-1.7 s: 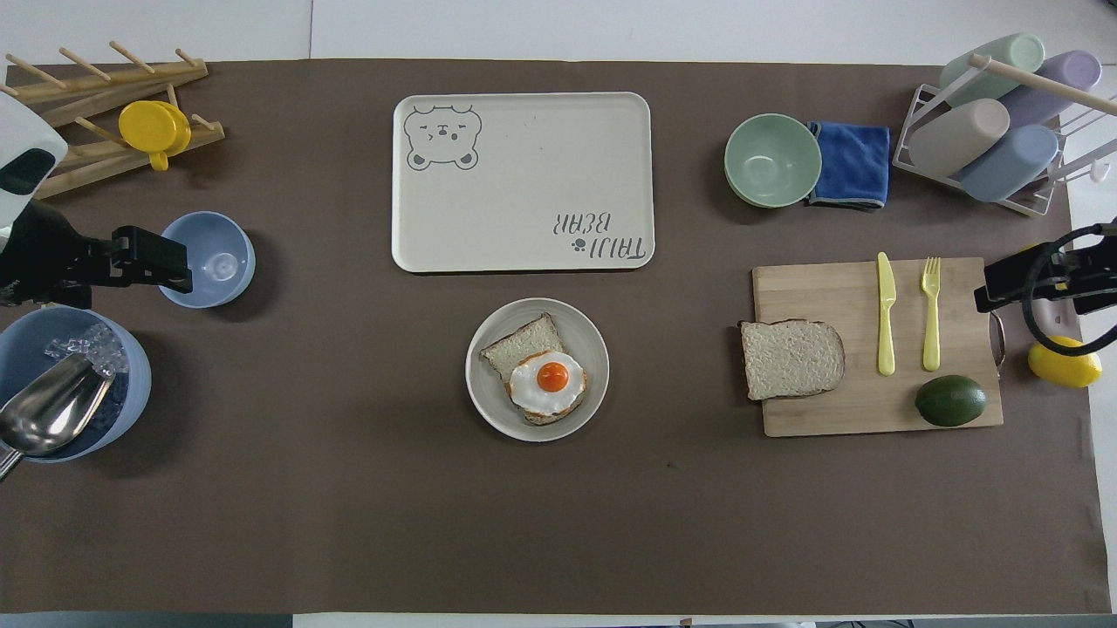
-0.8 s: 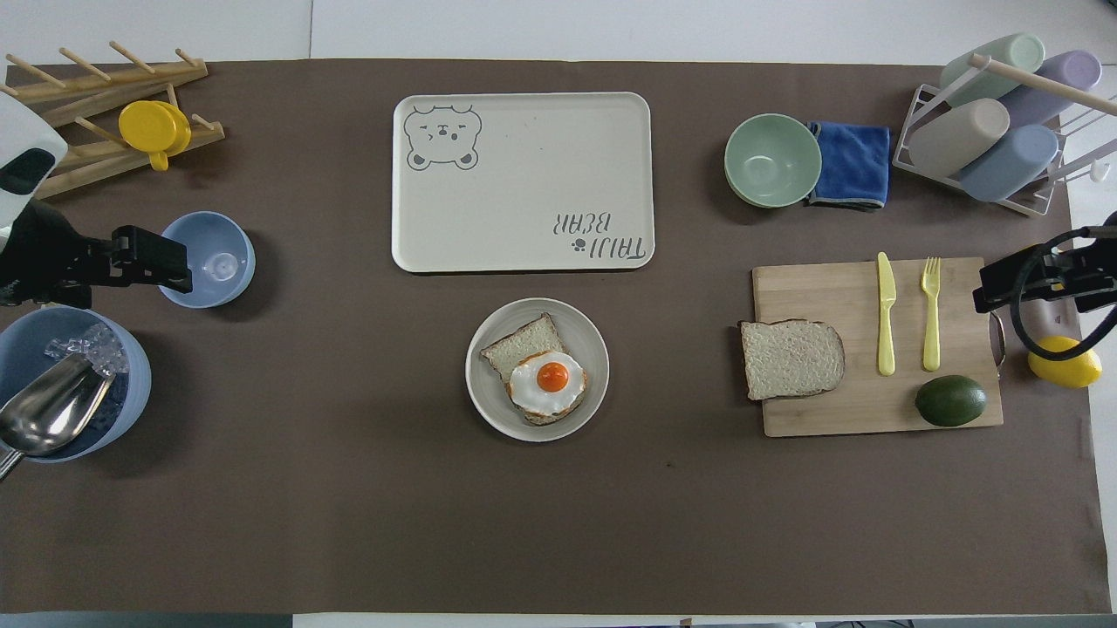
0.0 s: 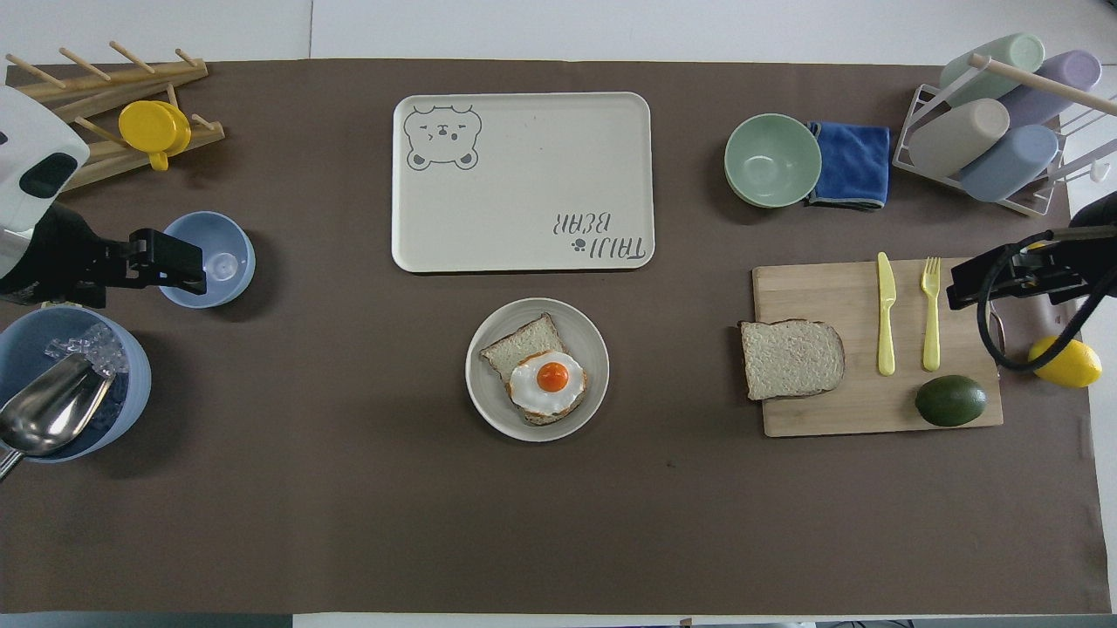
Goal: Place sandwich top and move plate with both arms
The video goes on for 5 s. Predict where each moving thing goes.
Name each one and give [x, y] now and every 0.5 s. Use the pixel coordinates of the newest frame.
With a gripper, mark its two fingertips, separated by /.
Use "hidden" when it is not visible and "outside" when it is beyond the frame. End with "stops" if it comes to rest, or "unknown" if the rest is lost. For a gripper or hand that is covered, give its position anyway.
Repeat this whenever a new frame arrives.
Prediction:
plain bread slice: [791, 358] [791, 358] [791, 358] hidden hidden hidden hidden hidden hidden [670, 354] [598, 356]
robot's left gripper: [196, 280]/[101, 294] [202, 281]/[108, 294] [204, 283]/[110, 296] [199, 287]/[106, 301] [197, 287]/[104, 302] [196, 285]/[103, 300] [196, 283]/[103, 298] [196, 281]/[103, 296] [197, 281]/[104, 296] [185, 281]/[92, 298] [152, 279]/[60, 301]
robot's right gripper: [1049, 291]/[954, 297] [925, 301]/[833, 315] [773, 332]/[702, 335] [779, 362]/[713, 362] [795, 355]/[736, 354] [789, 356]/[736, 355] [763, 356]/[748, 356] [769, 347]/[764, 347] [765, 336]/[761, 336] [660, 353]/[656, 353] [553, 351]/[549, 351]

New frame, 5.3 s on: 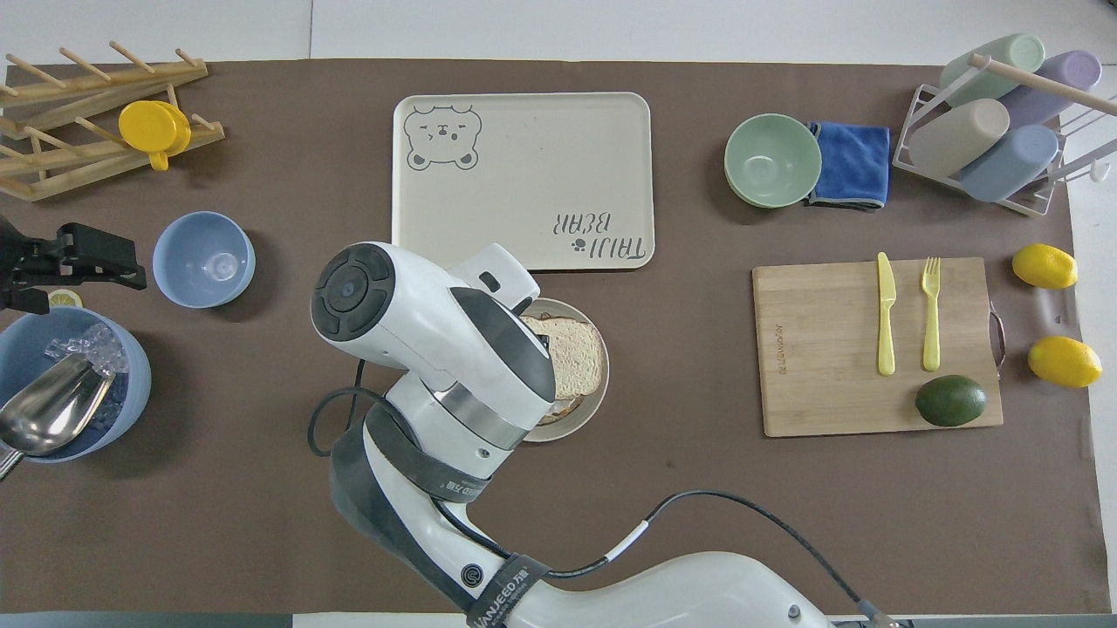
robot's left gripper: [135, 276]/[43, 300] [133, 277]/[42, 302] [133, 277]/[41, 301] [133, 277]/[42, 302] [159, 287]/[72, 311] [282, 296]/[208, 311] [407, 321]/[342, 325] [466, 334]/[408, 331] [485, 352]/[435, 348] [478, 356]/[454, 354] [474, 357]/[471, 357]
robot's right gripper: [520, 356]/[516, 356] [508, 356]/[505, 356] [514, 350]/[510, 350] [512, 350]/[497, 348] [560, 319]/[494, 307] [728, 245]/[652, 230] [912, 245]/[825, 232] [1022, 288]/[921, 277] [1066, 301]/[965, 303] [1093, 315]/[996, 320] [1102, 303]/[1004, 308]

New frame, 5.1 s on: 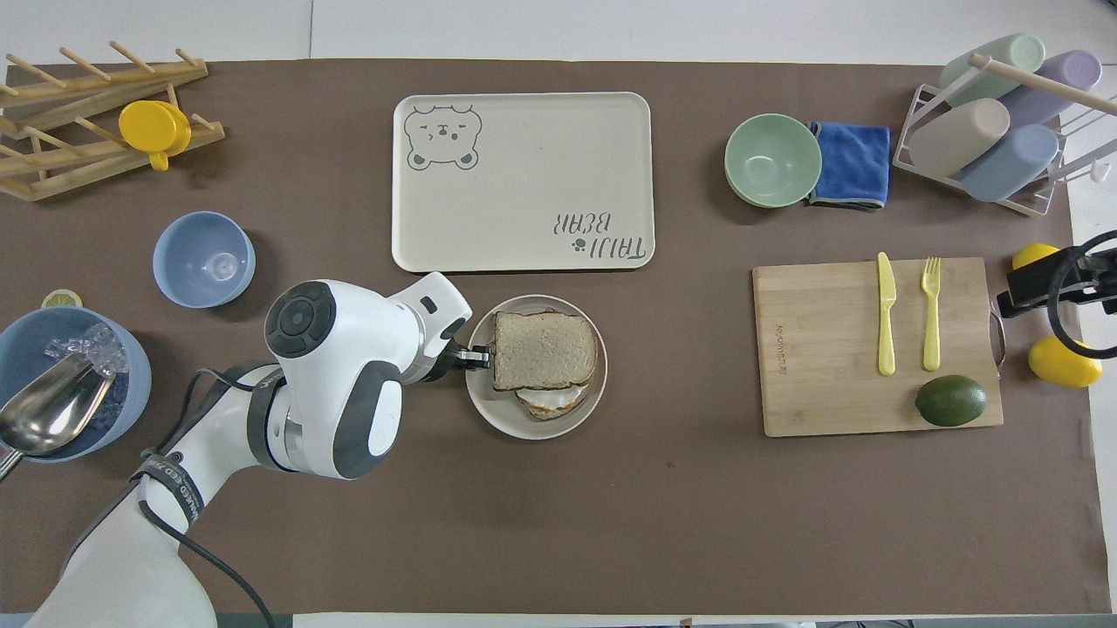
plain bread slice: [543, 351] [530, 297] [515, 201] [516, 162] [516, 148] [520, 157] stops
round plate with egg toast: [536, 366] [519, 318] [510, 225] [513, 184] stops
robot's left gripper: [474, 357]/[471, 357] [453, 317]/[451, 317] [439, 232]/[436, 233] [439, 189]/[436, 190] [458, 185]/[455, 187] [460, 193]/[456, 195] [473, 187]/[429, 205] [422, 178]/[365, 199] [304, 193]/[229, 210] [195, 237]/[104, 252] [174, 310]/[82, 315]
robot's right gripper: [1104, 302]/[1007, 306] outside/[1040, 290] outside/[1044, 290] outside/[1043, 291] outside/[1042, 291] outside/[1041, 292] outside/[1041, 292] outside/[1040, 292] outside/[1035, 293] outside/[1032, 285] [1114, 292]/[1018, 290]

